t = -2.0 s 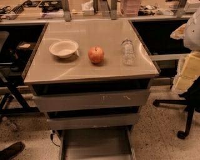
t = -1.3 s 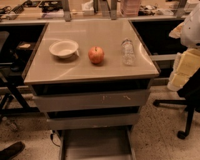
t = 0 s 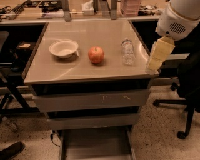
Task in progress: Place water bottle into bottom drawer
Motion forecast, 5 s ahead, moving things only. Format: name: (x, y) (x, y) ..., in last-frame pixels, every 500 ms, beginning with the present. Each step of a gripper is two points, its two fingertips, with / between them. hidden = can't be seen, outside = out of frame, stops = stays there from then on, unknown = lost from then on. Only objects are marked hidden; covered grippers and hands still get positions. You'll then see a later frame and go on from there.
gripper with yellow fingers: (150, 72)/(158, 35) (135, 65)/(147, 35) (127, 61)/(142, 37) (123, 61)/(139, 38) (118, 60)/(137, 40) (116, 59)/(138, 42) (116, 56)/(138, 43) (115, 57)/(138, 45) (115, 58)/(138, 48) (118, 59)/(135, 49) (121, 58)/(132, 50)

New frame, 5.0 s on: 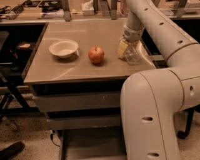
clear plastic water bottle: (129, 51) (129, 51) (136, 53) (147, 55) (157, 58) (160, 62) (162, 66) (165, 79) (164, 84) (155, 105) (150, 117)
gripper with yellow fingers: (121, 58)/(132, 50) (122, 57)/(131, 50) (129, 59)/(137, 52) (139, 61)/(147, 55) (148, 64)/(157, 57) (150, 68)/(159, 61) (152, 72)/(162, 65) (153, 85)/(163, 77) (152, 91)/(162, 83) (145, 111)/(155, 103) (141, 123)/(150, 115)

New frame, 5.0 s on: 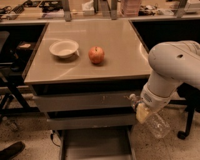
clear plastic water bottle: (150, 117) (138, 129) (127, 138) (120, 144) (111, 153) (104, 159) (100, 159) (98, 157) (97, 157) (96, 157) (95, 158)
gripper with yellow fingers: (141, 123)/(150, 115) (129, 135)/(138, 128) (119, 143)/(128, 137) (111, 150)/(121, 143) (103, 157)/(112, 153) (96, 159)/(105, 159) (93, 159)/(102, 159) (91, 159)/(100, 159) (90, 159)/(99, 159) (89, 159)/(97, 159) (88, 159)/(95, 159)

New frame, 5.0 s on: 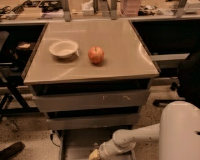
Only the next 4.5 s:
clear plastic water bottle: (95, 158) (95, 158) (94, 158) (94, 154) (94, 150) (93, 148) stops
gripper with yellow fingers: (88, 159)/(95, 159) (88, 159)/(95, 159) (88, 159)/(94, 159) (88, 156)/(93, 157) (88, 151)/(92, 154) (87, 148)/(92, 151) (87, 148)/(92, 151) (88, 148)/(91, 152) stops

